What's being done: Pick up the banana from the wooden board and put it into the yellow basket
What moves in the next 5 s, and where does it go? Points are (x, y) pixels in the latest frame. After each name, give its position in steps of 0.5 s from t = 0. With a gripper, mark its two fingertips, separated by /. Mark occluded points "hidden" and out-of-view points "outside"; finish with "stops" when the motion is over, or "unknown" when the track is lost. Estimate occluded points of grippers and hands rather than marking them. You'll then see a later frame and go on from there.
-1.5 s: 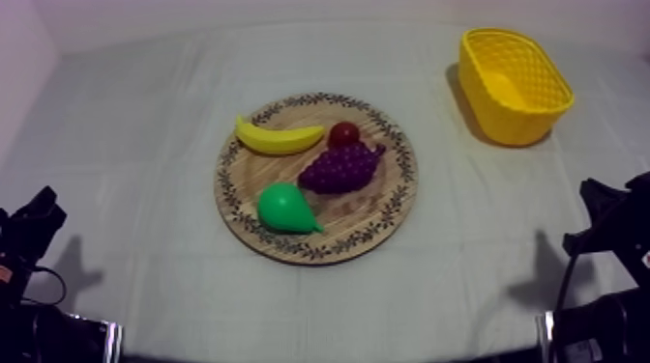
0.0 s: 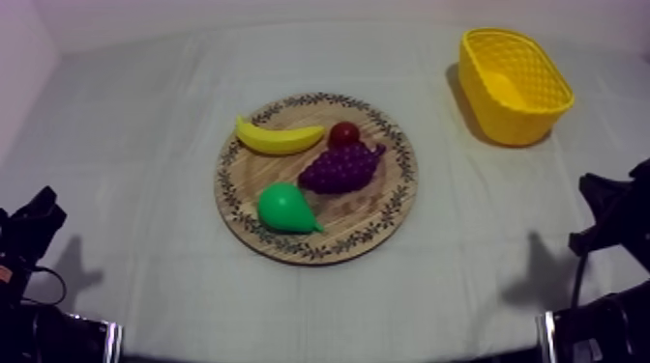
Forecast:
small red round fruit: (344, 136) (344, 136) (344, 136) (344, 136) (344, 136) (344, 136) (344, 136) (344, 136) (346, 136) (357, 136) (364, 136)
robot's right gripper: (584, 182)/(585, 181) (572, 60)/(572, 59) outside (321, 27)/(321, 26) (316, 82)/(318, 77) (294, 127)/(306, 77) (277, 141)/(287, 95) (278, 153)/(285, 115) (283, 157)/(287, 139) (290, 59)/(297, 42) outside

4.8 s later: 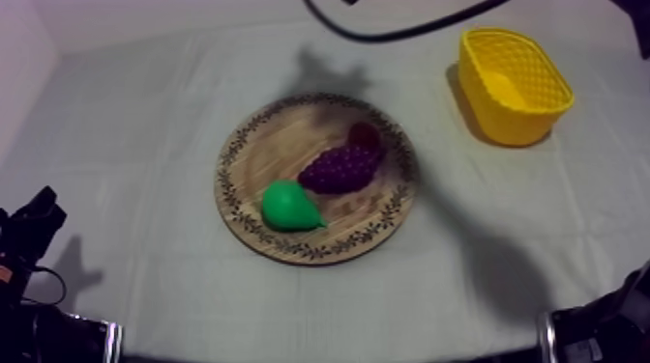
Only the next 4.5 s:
yellow banana: hidden (480, 7) (503, 45) (516, 72) (511, 82) (506, 88) stops
robot's right gripper: outside (453, 3)/outside (502, 45)/(514, 38) (515, 73)/(527, 67) (507, 76)/(529, 65) (539, 64)/(542, 63) (588, 111)/(588, 111) (596, 171)/(597, 171) (590, 186)/(591, 186) (591, 182)/(592, 182)

